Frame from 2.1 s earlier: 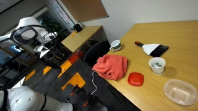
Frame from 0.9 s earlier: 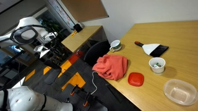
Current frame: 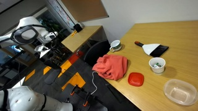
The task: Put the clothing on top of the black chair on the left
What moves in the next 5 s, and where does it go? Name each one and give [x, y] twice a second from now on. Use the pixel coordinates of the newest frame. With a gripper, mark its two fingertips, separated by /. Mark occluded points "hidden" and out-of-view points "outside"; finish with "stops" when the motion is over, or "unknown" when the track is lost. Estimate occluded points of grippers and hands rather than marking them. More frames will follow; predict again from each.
coral red garment: [111, 67] [111, 67] [111, 67] [111, 67] [111, 67] [111, 67] [111, 67] [111, 67] [111, 65] [106, 60] [98, 56]
gripper: [66, 56]/[61, 56] [81, 52]/[76, 51] [85, 53]/[80, 52] [89, 55]/[83, 54] [98, 53]/[93, 53] [105, 55]/[100, 55] [108, 58]/[104, 58] [109, 59]/[107, 59] [107, 57]/[107, 57] [96, 47]/[96, 47] [82, 40]/[82, 40]

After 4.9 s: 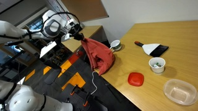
coral red garment: [100, 56] [94, 55] [90, 54] [89, 54] [89, 53] [89, 50] [89, 48] [88, 48] [87, 47] [85, 47] [87, 49]
gripper: [85, 41]/[85, 41] [76, 39]/[76, 39] [72, 35]/[72, 35] [72, 35]/[72, 35] [72, 31]/[72, 32] [70, 24]/[69, 25] [73, 26]/[73, 26] [75, 32]/[75, 32] [69, 30]/[68, 30] [65, 27]/[65, 27] [69, 31]/[69, 32]

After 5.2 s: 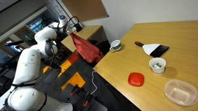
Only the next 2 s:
coral red garment: [88, 50] [90, 52] [92, 54] [93, 55] [93, 55]
gripper: [71, 33]/[70, 33] [75, 37]/[75, 37] [79, 42]/[78, 42] [80, 43]/[78, 45] [79, 38]/[74, 41]

